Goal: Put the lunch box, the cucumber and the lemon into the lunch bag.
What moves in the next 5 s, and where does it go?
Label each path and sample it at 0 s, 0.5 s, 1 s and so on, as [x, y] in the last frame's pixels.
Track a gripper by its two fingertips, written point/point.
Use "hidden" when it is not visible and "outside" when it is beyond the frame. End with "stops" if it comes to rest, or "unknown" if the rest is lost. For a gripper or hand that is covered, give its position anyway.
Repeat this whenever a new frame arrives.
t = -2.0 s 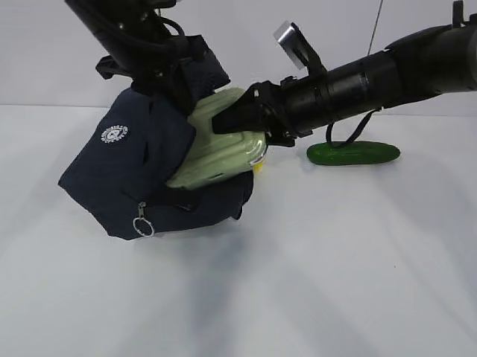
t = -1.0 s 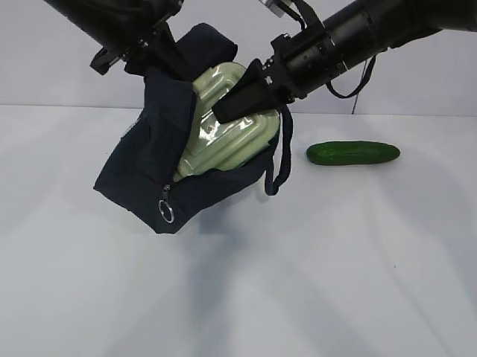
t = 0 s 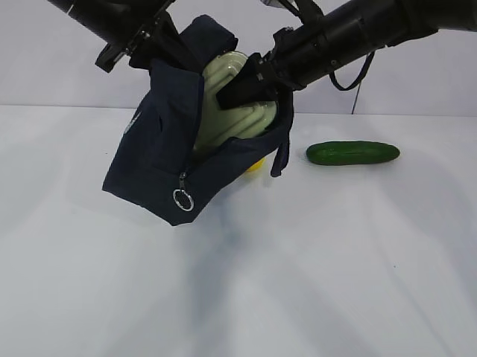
navy lunch bag: [192, 126] [199, 129] [196, 152] [166, 143] [151, 136] [142, 134] stops
pale green lunch box: [226, 109] [218, 138] [203, 171] [174, 160] [159, 153] [152, 150] stops
robot's left gripper: [211, 74]/[212, 74] [214, 72]/[214, 72] [205, 83]/[206, 82] [167, 78]/[167, 78] [145, 61]/[146, 60] stops
robot's right gripper: [221, 100]/[237, 92] [215, 96]/[235, 90] [215, 97]/[234, 92] [225, 102]/[241, 96] [278, 102]/[300, 91] [352, 110]/[370, 84] [353, 157]/[361, 130] [350, 147]/[356, 121] [364, 148]/[367, 124] [355, 159]/[355, 135] [355, 165]/[354, 141]

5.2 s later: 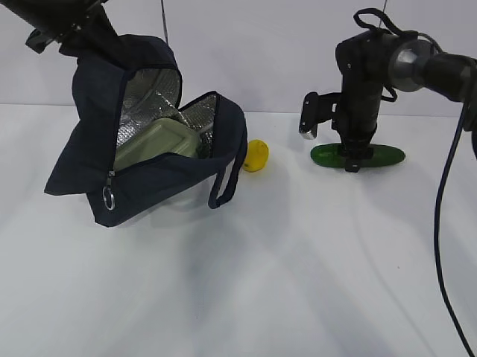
navy lunch bag: [142, 135] [142, 135] [142, 134] [145, 127] [151, 115] [160, 99] [173, 79] [182, 69] [183, 71] [183, 77] [180, 80]
pale green lunch box: [153, 152] [153, 152] [153, 151] [154, 144] [159, 132] [167, 118] [181, 98] [191, 89] [192, 91] [193, 98] [189, 102]
green cucumber: [358, 155] [359, 157] [349, 144] [311, 112] [249, 68] [216, 46] [202, 47] [198, 48] [196, 56] [192, 65] hidden
robot's left gripper: [145, 63]/[145, 62] [145, 63]/[145, 63] [145, 63]/[145, 63] [145, 57]/[146, 57] [153, 41]/[154, 41] [163, 28]/[163, 28] outside outside outside outside outside
robot's right gripper: [353, 168]/[352, 145] [353, 164]/[352, 149] [339, 151]/[343, 137] [301, 107]/[315, 101] [232, 55]/[247, 65] [209, 17]/[222, 35] [190, 31]/[204, 44] [194, 36]/[208, 48] [190, 51]/[203, 63] [185, 52]/[198, 62] [178, 47]/[201, 61]

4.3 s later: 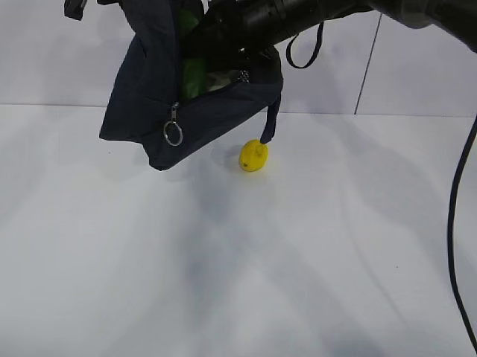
navy lunch bag: [184, 76] [181, 79] [174, 84] [150, 91] [118, 91] [119, 95] [112, 97] stops
pale green lunch box: [194, 97] [191, 101] [182, 107] [159, 112] [129, 113] [129, 116] [123, 118] stops
green cucumber: [192, 65] hidden hidden [141, 112] [108, 113] [106, 114] [101, 116] stops
robot's left gripper: outside outside [168, 4]/[168, 3] [151, 16]/[151, 16] [104, 18]/[104, 18] [102, 22]/[103, 21] stops
robot's right gripper: [184, 53]/[198, 64] [181, 49]/[199, 60] [178, 49]/[200, 62] [220, 63]/[246, 63] [262, 79]/[294, 79] [251, 132]/[282, 139] [243, 139]/[274, 146] [242, 143]/[271, 149] [242, 146]/[271, 151] [245, 144]/[275, 148] [244, 151]/[272, 155]

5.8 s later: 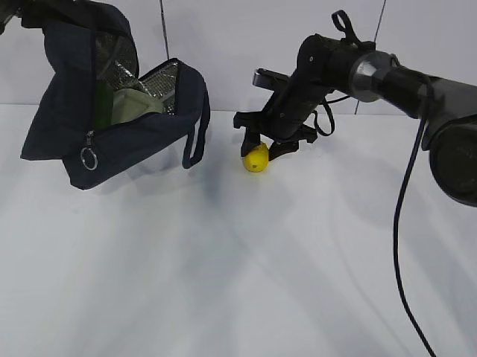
navy lunch bag: [113, 99] [113, 99] [113, 99] [114, 95] [126, 92] [145, 91] [140, 89] [141, 90] [139, 93] [136, 96] [133, 99]
pale green lunch box: [125, 120] [125, 120] [125, 120] [126, 116] [138, 114] [157, 113] [151, 112] [152, 112] [150, 115] [147, 118] [145, 120]
green cucumber: [102, 118] [102, 118] [102, 118] [103, 115] [115, 113] [133, 112] [130, 111] [130, 111] [127, 114] [124, 117] [122, 120]
yellow lemon: [256, 157] [256, 158] [254, 130] [226, 71] [195, 49] [172, 51] [159, 71] hidden hidden hidden [164, 130]
robot's left gripper: [103, 24]/[103, 23] [103, 24]/[103, 24] [103, 24]/[103, 24] [102, 21]/[102, 20] [105, 15]/[105, 14] [129, 15]/[129, 15] [131, 11]/[131, 10] [131, 11]/[131, 11] [131, 13]/[131, 13] [129, 18]/[129, 18] [126, 25]/[127, 25]
robot's right gripper: [247, 152]/[269, 155] [248, 153]/[268, 155] [250, 139]/[270, 141] [223, 52]/[243, 59] [184, 23]/[203, 38] [166, 39]/[184, 53] [153, 27]/[179, 48] [153, 27]/[177, 46] [204, 41]/[231, 45] [302, 30]/[335, 19] [294, 76]/[324, 67]

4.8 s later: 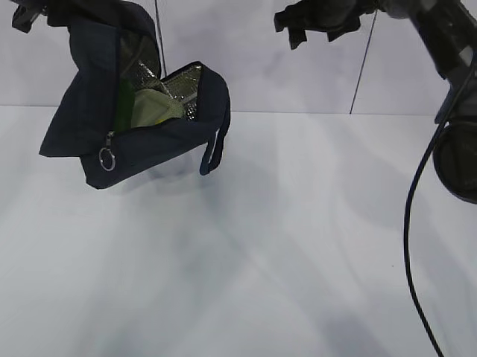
navy lunch bag: [134, 98] [132, 100] [125, 106] [133, 111] [151, 117] [175, 123] [199, 131] [220, 149] [229, 164] [219, 176] [210, 187]
pale green lunch box: [146, 120] [145, 121] [140, 126] [149, 131] [166, 137] [190, 142] [212, 149] [226, 164] [231, 177] [223, 188] [214, 200]
green cucumber: [122, 119] [121, 120] [115, 125] [123, 128] [139, 133] [163, 138] [183, 143] hidden hidden hidden hidden
yellow lemon: [164, 130] hidden [159, 140] [167, 148] [184, 156] [209, 164] [232, 173] [249, 189] [259, 199] hidden hidden
robot's left gripper: [128, 21]/[128, 21] [125, 25]/[126, 25] [122, 31]/[123, 31] [124, 35]/[124, 35] [155, 17]/[155, 17] [150, 16]/[150, 16] [193, 25]/[193, 24] [200, 51]/[201, 51] [233, 90]/[234, 90] [240, 124]/[240, 124] [222, 125]/[222, 124]
robot's right gripper: [297, 47]/[328, 39] [311, 106]/[339, 94] [342, 85]/[375, 71] [386, 107]/[425, 92] [399, 86]/[442, 71] [426, 120]/[471, 105] [430, 137]/[476, 124] [417, 161]/[463, 151] [415, 185]/[460, 175] [411, 180]/[456, 170] [396, 167]/[440, 162]

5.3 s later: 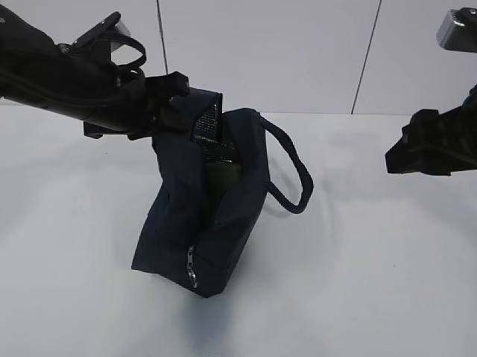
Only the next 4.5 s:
navy lunch bag: [204, 195] [194, 196] [188, 194] [184, 191] stops
robot's left gripper: [195, 126]/[195, 125] [179, 136]/[180, 136] [169, 141]/[171, 141] [162, 128]/[165, 128] [148, 152]/[184, 153] [140, 134]/[176, 134] [128, 158]/[162, 161] [130, 173]/[161, 176] [135, 171]/[164, 173] [152, 186]/[167, 185]
robot's right gripper: [393, 167]/[437, 163] [365, 164]/[407, 166] [344, 173]/[382, 173] [318, 162]/[353, 167] [317, 183]/[350, 185] [318, 198]/[350, 197] [304, 224]/[335, 217] [269, 271]/[300, 259] [203, 320]/[230, 292] [173, 334]/[193, 309]

